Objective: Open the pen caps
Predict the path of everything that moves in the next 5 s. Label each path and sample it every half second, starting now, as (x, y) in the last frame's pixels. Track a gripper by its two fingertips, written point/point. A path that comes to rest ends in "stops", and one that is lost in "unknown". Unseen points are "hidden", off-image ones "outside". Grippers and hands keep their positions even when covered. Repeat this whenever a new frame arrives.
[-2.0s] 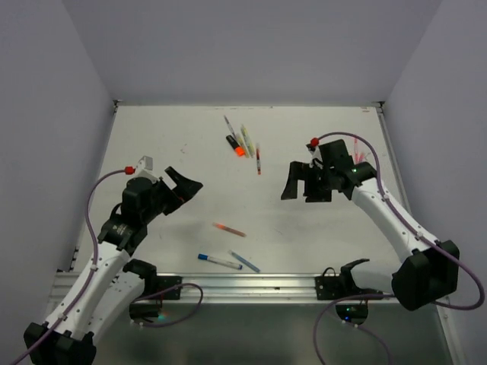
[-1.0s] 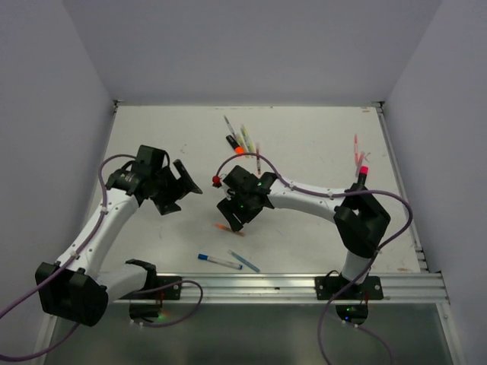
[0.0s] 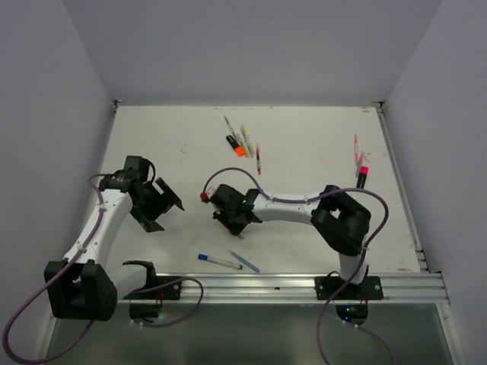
orange pen: (231, 230) (226, 224) (224, 216) (218, 215) (217, 211) (216, 210) (215, 209) (231, 199) (256, 186) (274, 175) (276, 170)
orange pen cap: (221, 224) (217, 216) (215, 206) (209, 205) (211, 201) (210, 200) (209, 199) (211, 195) (215, 191) (219, 185) (222, 176)
robot's left gripper: (164, 228)/(182, 209) (185, 204)/(194, 192) (204, 198)/(211, 190) (207, 199)/(214, 192) (210, 199)/(213, 196) (212, 195)/(213, 194) (210, 196)/(211, 195) (208, 167)/(209, 167) (216, 186)/(216, 186) (221, 184)/(222, 184) (223, 175)/(223, 175)
robot's right gripper: (232, 231)/(233, 230) (226, 226)/(227, 224) (224, 218)/(225, 217) (217, 217)/(219, 217) (216, 211)/(217, 211) (211, 210)/(215, 209) (212, 212)/(214, 211) (231, 227)/(233, 226) (261, 188)/(263, 187) (274, 175)/(276, 175) (275, 172)/(277, 172)

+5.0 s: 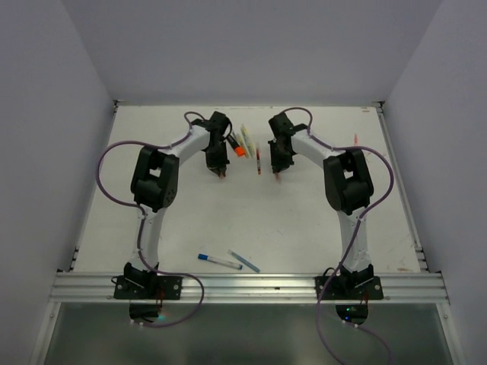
red pen: (258, 159) (258, 159) (258, 159) (258, 159) (258, 159) (258, 159) (258, 150) (253, 157) (245, 175) (239, 176) (236, 179)
clear pen cap: (257, 148) (257, 148) (257, 148) (257, 148) hidden hidden hidden hidden (237, 161) (233, 163) (232, 165)
robot's left gripper: (222, 175)/(223, 175) (219, 176)/(224, 175) (213, 177)/(225, 175) (206, 178)/(224, 174) (203, 169)/(222, 164) (201, 175)/(220, 169) (202, 174)/(220, 167) (217, 163)/(231, 156) (227, 161)/(240, 153) (230, 164)/(238, 158) (235, 161)/(236, 161)
robot's right gripper: (275, 172)/(277, 172) (270, 171)/(278, 171) (267, 167)/(279, 167) (265, 161)/(276, 161) (254, 163)/(262, 162) (257, 167)/(261, 167) (258, 156)/(258, 156) (260, 170)/(260, 170) (248, 184)/(249, 184) (244, 183)/(244, 183) (238, 180)/(242, 179)

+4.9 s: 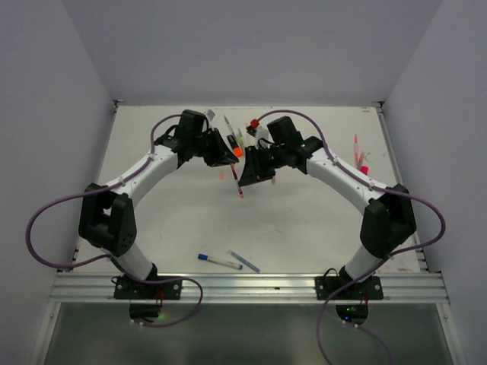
red pen: (237, 179) (234, 181) (234, 183) (256, 190) (273, 197) (277, 203) stops
clear pen cap: (232, 165) (230, 167) (228, 170) (226, 180) (222, 193) (219, 205) stops
robot's left gripper: (236, 161)/(237, 160) (234, 162)/(235, 162) (232, 165)/(233, 165) (222, 161)/(223, 160) (226, 198)/(227, 198) (220, 204)/(221, 204) (220, 204)/(221, 204) (218, 204)/(222, 204) (205, 203)/(219, 202) (203, 183)/(223, 180) (197, 183)/(216, 176)
robot's right gripper: (239, 184)/(243, 183) (232, 179)/(236, 178) (231, 186)/(232, 185) (249, 211)/(250, 211) (270, 197)/(271, 197) (278, 204)/(279, 204) (277, 203)/(280, 203) (272, 204)/(279, 203) (269, 196)/(280, 195) (259, 240)/(268, 234) (250, 262)/(256, 256)

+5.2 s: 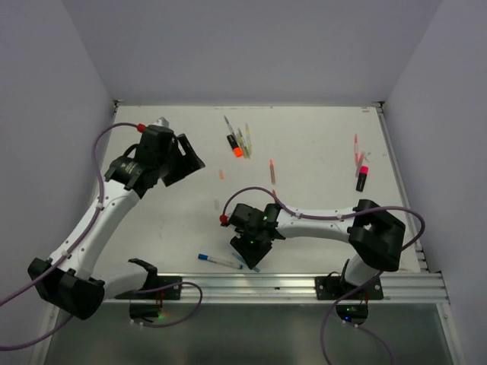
light blue pen: (244, 262) (245, 260) (246, 244) (241, 220) (237, 203) (235, 202) (236, 207) (244, 222) (273, 168) (282, 164) (283, 168)
translucent light blue pen cap: (233, 253) (233, 255) hidden hidden (231, 190) (231, 189) (225, 181) (209, 154) (202, 174) (208, 177) (209, 175)
robot's left gripper: (185, 175)/(203, 164) (180, 176)/(198, 164) (182, 175)/(198, 164) (218, 186)/(230, 179) (229, 188)/(238, 184) (238, 186)/(239, 185) (236, 186)/(238, 185) (212, 149)/(214, 148) (204, 173)/(206, 172) (211, 174)/(212, 173) (211, 173)/(213, 173)
robot's right gripper: (250, 267)/(255, 261) (248, 264)/(252, 259) (249, 245)/(251, 244) (243, 213)/(244, 213) (237, 207)/(238, 207) (234, 205)/(238, 204) (233, 205)/(233, 205) (242, 225)/(243, 224) (272, 169)/(273, 170) (284, 167)/(285, 167) (282, 167)/(283, 167)

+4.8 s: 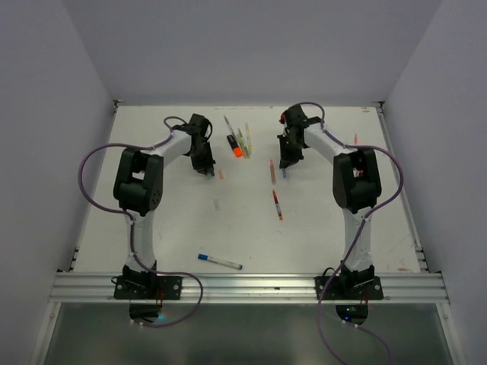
white marker with blue end: (220, 262) (220, 262) (220, 262) (220, 262) (220, 262) (220, 262) (220, 262) (220, 262) (228, 245) (242, 214) (236, 211)
blue marker cap: (202, 257) (202, 257) (202, 257) (202, 257) (202, 257) (202, 257) (202, 257) (202, 257) (213, 237) (231, 200) (225, 196)
robot's left gripper: (211, 174)/(213, 174) (212, 173)/(214, 173) (210, 174)/(217, 172) (206, 177)/(216, 174) (200, 157)/(216, 151) (174, 167)/(191, 155) (163, 187)/(178, 172) (160, 187)/(175, 172) (161, 186)/(175, 171) (178, 180)/(191, 169) (220, 187)/(235, 180)
robot's right gripper: (282, 167)/(283, 167) (281, 171)/(282, 171) (280, 171)/(282, 171) (276, 171)/(282, 171) (264, 167)/(273, 165) (238, 251)/(245, 243) (229, 263)/(233, 255) (226, 266)/(230, 259) (226, 262)/(228, 259) (247, 220)/(249, 218) (239, 219)/(241, 218)

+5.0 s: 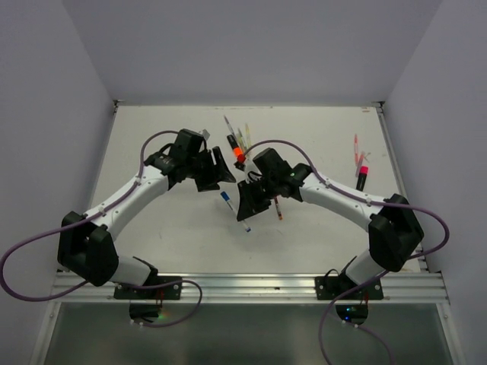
white marker with blue end: (236, 211) (235, 207) (234, 202) (236, 203) (245, 213) (267, 191) (290, 167) (295, 156) (288, 162) (288, 162) (284, 164)
blue marker cap: (224, 196) (226, 191) (228, 185) (229, 186) (220, 170) (212, 171) (204, 172) (202, 174) (203, 173) stops
robot's left gripper: (220, 187)/(235, 180) (224, 188)/(237, 182) (232, 184)/(234, 184) (234, 186)/(236, 185) (225, 171)/(227, 170) (208, 167)/(210, 166) (201, 177)/(204, 176) (202, 175)/(204, 175) (202, 174)/(205, 174) (201, 174)/(207, 173) (199, 174)/(209, 172)
robot's right gripper: (238, 218)/(241, 218) (235, 209)/(237, 208) (235, 209)/(237, 208) (230, 205)/(233, 204) (240, 216)/(242, 215) (258, 196)/(260, 196) (289, 158)/(292, 159) (291, 157)/(293, 157) (284, 163)/(286, 163) stops

